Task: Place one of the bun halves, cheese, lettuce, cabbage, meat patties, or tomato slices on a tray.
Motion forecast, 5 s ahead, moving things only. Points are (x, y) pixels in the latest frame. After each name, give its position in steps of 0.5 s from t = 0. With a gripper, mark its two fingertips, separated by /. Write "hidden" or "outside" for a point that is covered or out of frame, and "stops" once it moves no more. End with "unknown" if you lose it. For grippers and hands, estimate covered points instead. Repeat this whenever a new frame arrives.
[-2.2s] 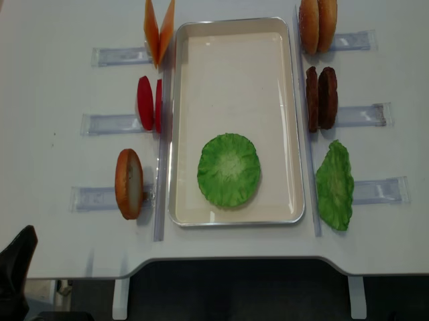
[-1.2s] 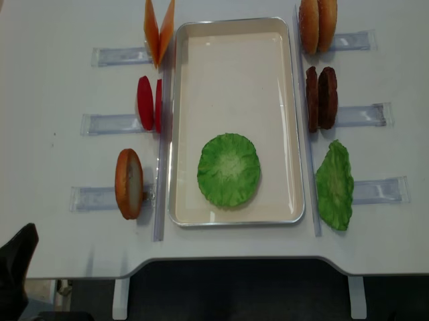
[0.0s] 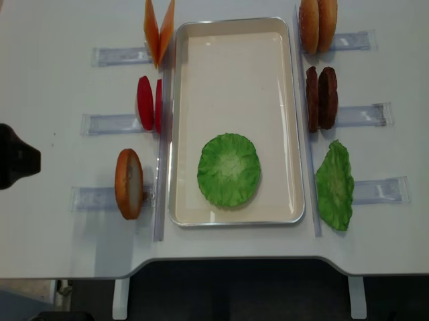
black gripper: (0, 162)/(40, 160) (6, 120)/(48, 117) (14, 72)/(50, 67) (23, 59)/(56, 53) (51, 59)/(83, 56) (81, 63)/(114, 61) (103, 74)/(137, 73) (120, 86)/(153, 85) (133, 89)/(165, 88) (141, 92)/(172, 92) (148, 103)/(179, 105)

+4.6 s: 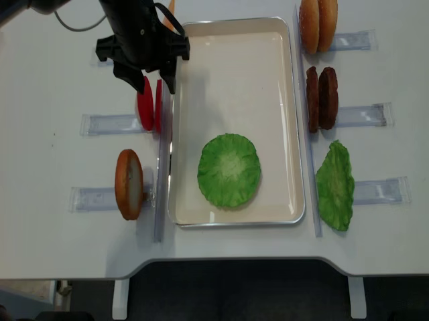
red tomato slice: (159, 106) (159, 106) (159, 106) (159, 106) (158, 107) (157, 107) (156, 108) (162, 104) (176, 109) (190, 120) (205, 132)
black gripper: (142, 94)/(174, 94) (149, 104)/(179, 106) (149, 105)/(179, 106) (149, 105)/(179, 107) (151, 107)/(169, 109) (153, 109)/(160, 110) (151, 110)/(157, 112) (156, 107)/(162, 108) (168, 113)/(174, 113) (180, 126)/(187, 125) (193, 140)/(199, 138)

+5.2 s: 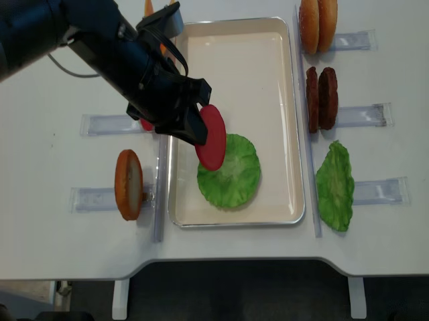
red tomato slice: (210, 137) (222, 145) (231, 153) (234, 157) (236, 159) (235, 160) (234, 161) (231, 162) (228, 165) stops
black gripper: (198, 145)/(204, 142) (209, 155)/(216, 150) (217, 163)/(225, 157) (221, 166)/(228, 160) (222, 168)/(230, 162) (221, 169)/(229, 162) (219, 170)/(229, 162) (213, 172)/(233, 161) (207, 175)/(234, 162) (202, 169)/(231, 158) (183, 158)/(215, 151)

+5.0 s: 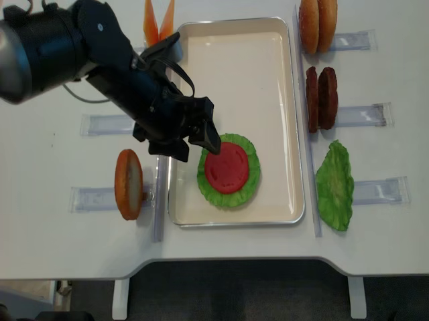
black gripper: (187, 159)/(219, 151) (142, 147)/(179, 148) (107, 126)/(145, 125) (72, 106)/(110, 102) (31, 91)/(67, 85) (0, 96)/(27, 91) (0, 153)/(23, 149) (0, 192)/(26, 189) (0, 231)/(29, 229) (0, 236)/(32, 235) (0, 227)/(34, 225)

